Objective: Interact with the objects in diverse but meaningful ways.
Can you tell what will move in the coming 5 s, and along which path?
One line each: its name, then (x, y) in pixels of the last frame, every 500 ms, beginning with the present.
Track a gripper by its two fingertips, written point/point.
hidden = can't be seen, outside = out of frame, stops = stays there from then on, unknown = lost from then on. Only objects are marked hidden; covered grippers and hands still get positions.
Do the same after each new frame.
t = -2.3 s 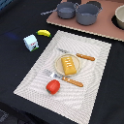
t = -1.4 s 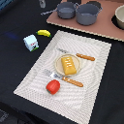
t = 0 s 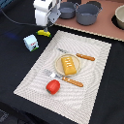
yellow toy banana: (44, 33) (44, 33) (44, 33) (44, 33) (44, 28) (47, 29) (52, 35) (61, 37) hidden hidden (79, 46)
gripper: (47, 28)/(53, 20) (46, 34)/(52, 25) (45, 36)/(51, 27) (46, 36)/(50, 31) (48, 31)/(49, 29) (49, 25)/(51, 23) (55, 36)/(57, 34) (64, 38)/(66, 36) (72, 39)/(74, 37) (80, 41)/(81, 39) (82, 44)/(84, 40)

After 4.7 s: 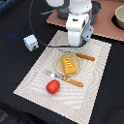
toy bread loaf: (69, 65) (69, 65) (69, 65) (69, 65) (69, 65) (69, 65) (68, 66) (68, 66) (71, 65) (73, 58) (66, 49)
gripper: (81, 42)/(83, 40) (82, 43)/(86, 36) (78, 40)/(90, 31) (72, 45)/(88, 38) (63, 55)/(80, 49) (60, 60)/(77, 55) (59, 63)/(76, 58) (61, 63)/(73, 60) (63, 63)/(73, 61) (71, 53)/(82, 55) (63, 42)/(75, 45)

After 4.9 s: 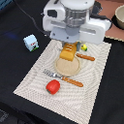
toy bread loaf: (69, 50) (54, 45) (41, 44) (30, 52) (30, 55) (23, 58) (16, 61) (16, 64) (16, 68) (16, 70) (16, 70)
gripper: (66, 44)/(77, 47) (53, 39)/(64, 42) (39, 38)/(50, 42) (29, 45)/(39, 49) (26, 52)/(36, 51) (17, 54)/(28, 53) (9, 57)/(20, 55) (8, 60)/(18, 55) (7, 66)/(17, 61) (6, 69)/(20, 60) (7, 68)/(24, 58)

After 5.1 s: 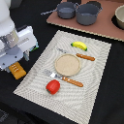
gripper: (9, 68)/(25, 58) (15, 71)/(32, 60) (23, 78)/(39, 66) (28, 78)/(44, 66) (32, 77)/(48, 63) (39, 77)/(44, 60) (44, 78)/(43, 61) (48, 82)/(47, 65) (51, 83)/(48, 66) (54, 83)/(45, 68) (56, 87)/(47, 73)

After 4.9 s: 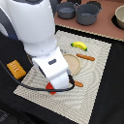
red toy pepper: (53, 87) (54, 88) (55, 89) hidden (55, 88) (57, 79) (58, 69) (60, 61) (62, 50) (62, 39) (59, 32)
gripper: (56, 87)/(46, 72) (61, 94)/(51, 79) (61, 96)/(51, 81) (58, 95)/(51, 84) (57, 94)/(52, 85) (65, 85)/(58, 75) (63, 72)/(56, 63) (62, 66)/(55, 57) (69, 56)/(62, 47) (67, 44)/(60, 36) (64, 35)/(56, 27)

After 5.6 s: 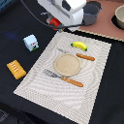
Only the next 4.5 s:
red toy pepper: (56, 24) (53, 19) (50, 20) (47, 23) (46, 25) (46, 28) (46, 32) (46, 33) stops
gripper: (60, 28)/(53, 21) (57, 22)/(49, 17) (54, 23)/(47, 18) (47, 26)/(44, 20) (46, 28)/(47, 22) (46, 30)/(48, 24) (45, 33)/(47, 27) (46, 37)/(49, 27) (41, 35)/(49, 26) (29, 27)/(42, 20)

